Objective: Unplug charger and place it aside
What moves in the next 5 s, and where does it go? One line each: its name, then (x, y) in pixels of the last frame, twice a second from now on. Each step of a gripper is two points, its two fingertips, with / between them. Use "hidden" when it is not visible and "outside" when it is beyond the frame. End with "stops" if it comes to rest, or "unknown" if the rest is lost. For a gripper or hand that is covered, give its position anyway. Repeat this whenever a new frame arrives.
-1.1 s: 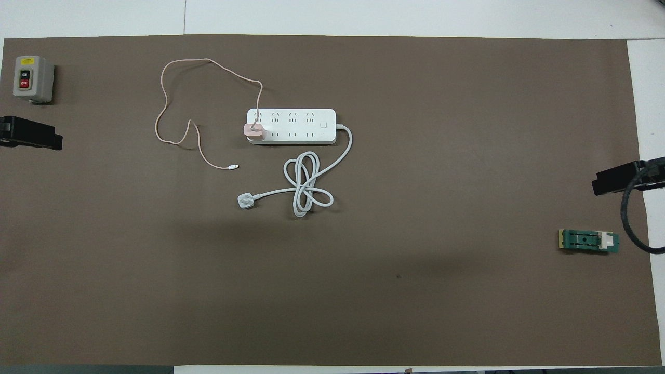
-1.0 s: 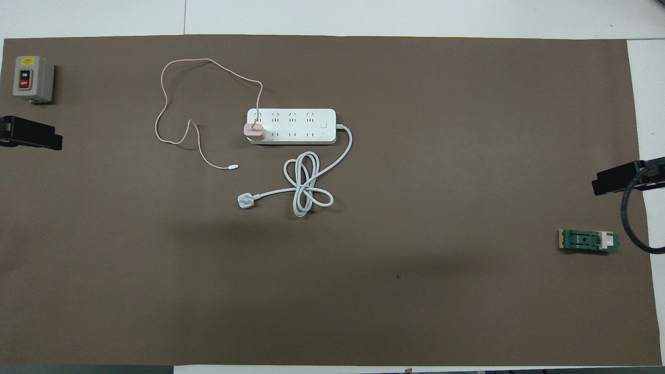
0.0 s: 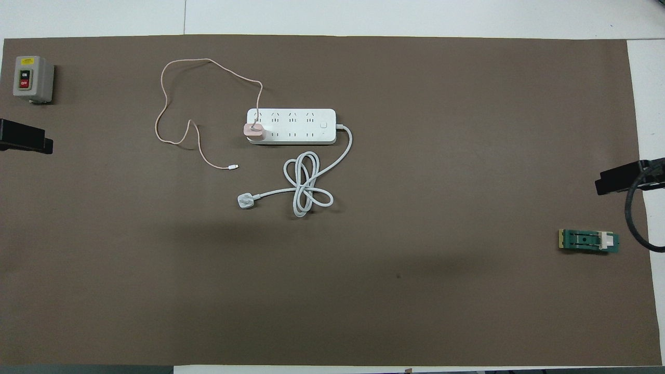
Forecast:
left gripper: (52, 146)/(0, 153) (52, 145)/(1, 154) (70, 132)/(12, 162) (106, 116)/(62, 156) (150, 101)/(127, 146) (198, 87)/(196, 136) (217, 98)/(219, 142) (241, 105)/(244, 146) (255, 110)/(259, 148) (259, 118)/(262, 143) (258, 125)/(260, 139)
right gripper: (596, 188)/(649, 187) (593, 186)/(646, 187) (498, 166)/(548, 192) (446, 148)/(480, 184) (386, 130)/(405, 171) (326, 115)/(332, 156) (316, 111)/(321, 151) (310, 108)/(314, 146) stops

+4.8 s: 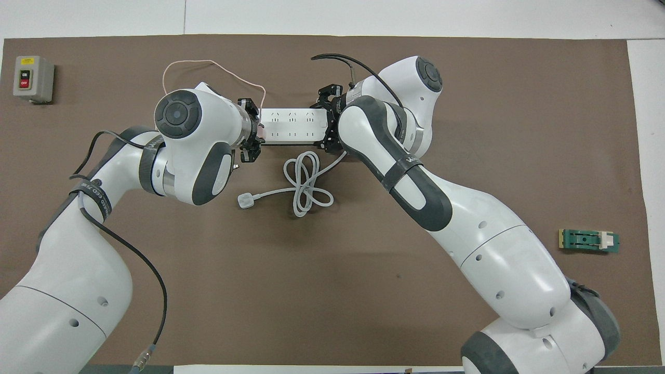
pink charger with cable: (255, 131) (254, 131) (240, 130) (191, 128) (122, 144) (109, 157) (127, 163) (133, 164) stops
left gripper: (260, 125)/(262, 139) (255, 124)/(256, 139) (237, 122)/(238, 137) (188, 118)/(186, 134) (123, 133)/(113, 149) (95, 139)/(77, 157) (78, 122)/(38, 147) (62, 124)/(10, 143) (55, 132)/(1, 141) (60, 153)/(1, 156) (72, 162)/(7, 168)
right gripper: (311, 107)/(314, 144) (311, 107)/(314, 144) (311, 107)/(314, 144) (311, 107)/(314, 144) (315, 95)/(319, 135) (334, 85)/(340, 129) (408, 90)/(431, 137) (463, 102)/(501, 144) (523, 118)/(571, 139) (588, 137)/(640, 133) (593, 158)/(645, 154)

